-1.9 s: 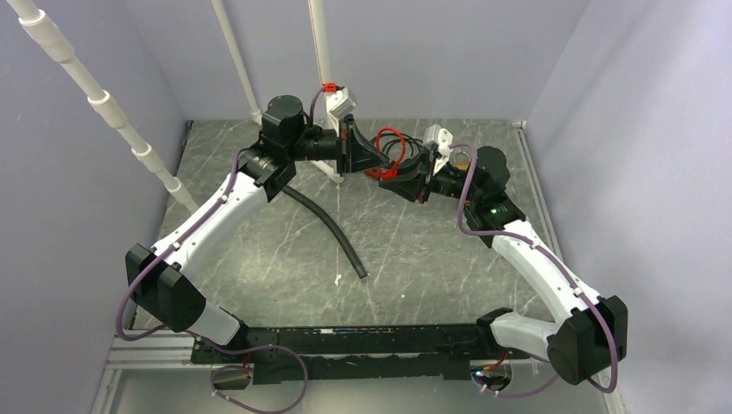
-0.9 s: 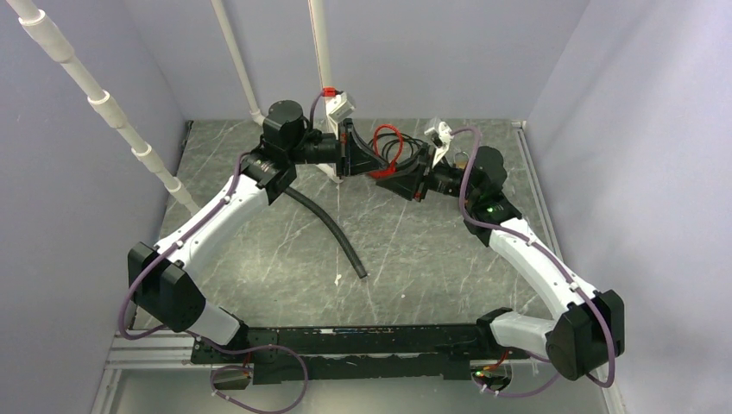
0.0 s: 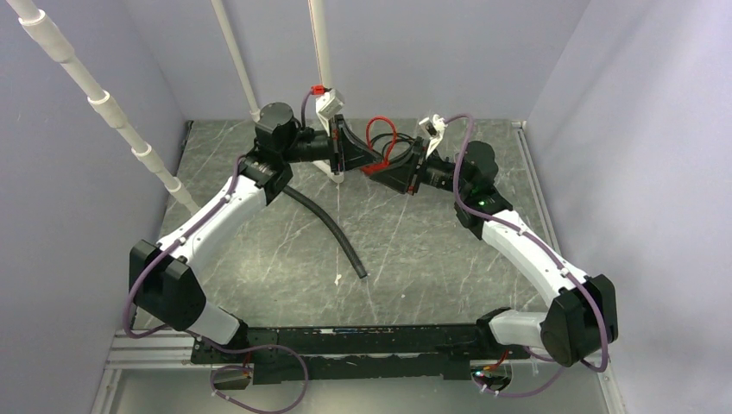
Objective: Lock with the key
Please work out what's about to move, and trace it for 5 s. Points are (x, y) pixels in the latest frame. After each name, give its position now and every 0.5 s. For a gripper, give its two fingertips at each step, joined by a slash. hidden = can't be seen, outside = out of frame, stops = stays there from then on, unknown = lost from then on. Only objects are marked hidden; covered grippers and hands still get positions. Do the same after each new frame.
robot's left gripper: (382, 160)/(382, 160) (378, 155)/(378, 157) (366, 133)/(367, 145) (383, 144)/(383, 151) (388, 151)/(388, 151) (384, 158)/(384, 158) (383, 157)/(383, 164) (387, 142)/(386, 155) (395, 152)/(395, 152) (390, 155)/(390, 155) (394, 162)/(394, 162)
robot's right gripper: (371, 172)/(373, 168) (374, 170)/(376, 166) (380, 166)/(382, 161) (379, 165)/(381, 160) (378, 167)/(380, 163) (376, 174)/(378, 170) (378, 173)/(380, 168) (378, 172)/(379, 167) (375, 175)/(376, 170) (380, 183)/(383, 169) (376, 186)/(377, 175)

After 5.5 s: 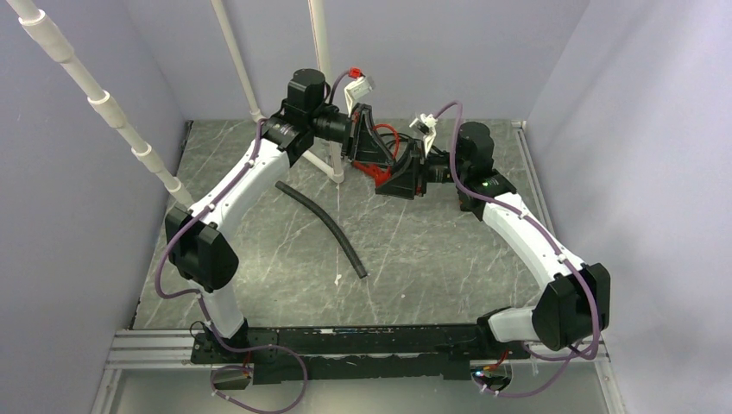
red cable padlock: (383, 159) (384, 157) (385, 152) (386, 148) (390, 151) (392, 153) (394, 150) (403, 133) (415, 115) (423, 105) (422, 106)
robot's left gripper: (394, 162)/(394, 162) (393, 166)/(393, 166) (393, 161)/(392, 166) (375, 148)/(374, 157) (384, 155)/(384, 155) (389, 159)/(389, 159) (389, 154)/(389, 154) (380, 137)/(382, 144) (375, 136)/(379, 145) (396, 134)/(400, 146) (403, 140)/(403, 140)
robot's right gripper: (375, 189)/(376, 183) (375, 189)/(376, 181) (375, 187)/(375, 182) (378, 173)/(380, 169) (377, 173)/(378, 169) (379, 173)/(381, 169) (381, 170)/(383, 166) (387, 157)/(389, 152) (398, 132)/(401, 130) (400, 126)/(403, 125) (402, 123)/(404, 122)

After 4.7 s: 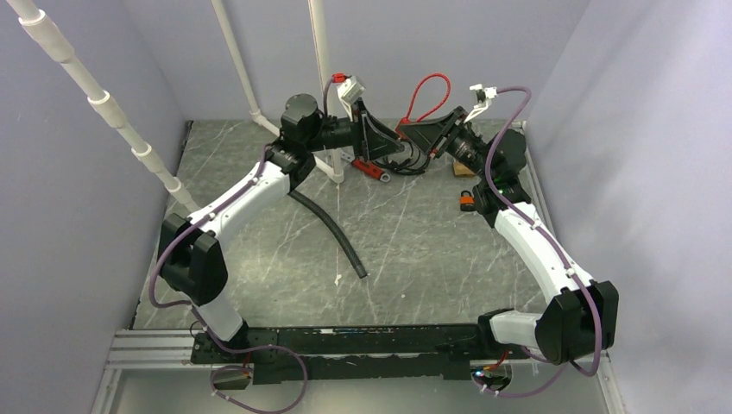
red cable padlock: (423, 104) (420, 108) (416, 113) (417, 110) (419, 107) (409, 122) (390, 130) (384, 134) (376, 131) (375, 124) (374, 122)
robot's left gripper: (399, 137)/(403, 146) (404, 141)/(404, 141) (401, 158)/(401, 158) (401, 166)/(401, 166) (401, 174)/(394, 185) (373, 134)/(369, 150) (392, 147)/(392, 154) (394, 151)/(394, 152) (384, 137)/(384, 137) (384, 131)/(384, 131) (384, 127)/(384, 127)
robot's right gripper: (400, 124)/(403, 123) (401, 122)/(404, 121) (396, 138)/(397, 134) (395, 142)/(396, 139) (401, 128)/(402, 124) (395, 154)/(395, 150) (380, 164)/(380, 160) (377, 167)/(377, 162) (384, 162)/(388, 145) (373, 165)/(375, 155) (374, 158)/(374, 158)

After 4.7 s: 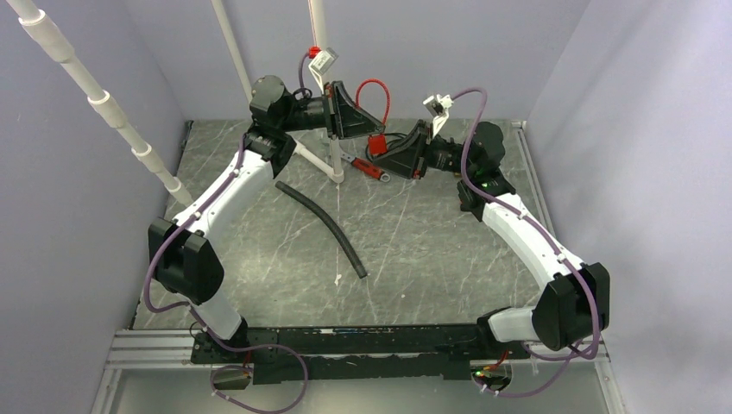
red cable padlock: (375, 121) (374, 122) (373, 119) (366, 116) (366, 118) (361, 107) (359, 126) (366, 152) (373, 179) (385, 187) (396, 194)
robot's left gripper: (384, 127)/(384, 127) (383, 127)/(383, 127) (382, 124)/(382, 124) (376, 122)/(376, 122) (376, 125)/(376, 125) (371, 113)/(371, 113) (367, 130)/(367, 130) (381, 171)/(381, 171) (379, 186)/(379, 186) (389, 196)/(389, 196) (402, 199)/(402, 199)
robot's right gripper: (373, 161)/(374, 158) (375, 161)/(375, 160) (378, 163)/(379, 161) (377, 176)/(382, 164) (370, 168)/(373, 158) (372, 174)/(372, 173) (435, 191)/(435, 191) (499, 231)/(499, 231) (505, 253)/(506, 253) (497, 221)/(517, 217) (432, 179)/(448, 175)

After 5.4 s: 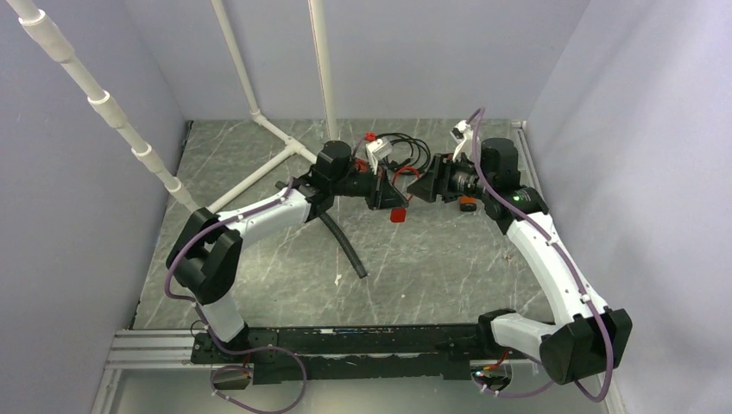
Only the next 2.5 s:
red cable padlock: (401, 198) (420, 200) (458, 229) (475, 248) stops
robot's left gripper: (408, 204)/(408, 204) (410, 203)/(413, 208) (387, 198)/(396, 215) (370, 200)/(381, 214) (355, 202)/(367, 213) (300, 184)/(321, 192)
robot's right gripper: (408, 188)/(423, 185) (421, 186)/(422, 186) (480, 218)/(481, 218) (485, 244)/(486, 244) (476, 236)/(491, 238) (469, 197)/(497, 196)

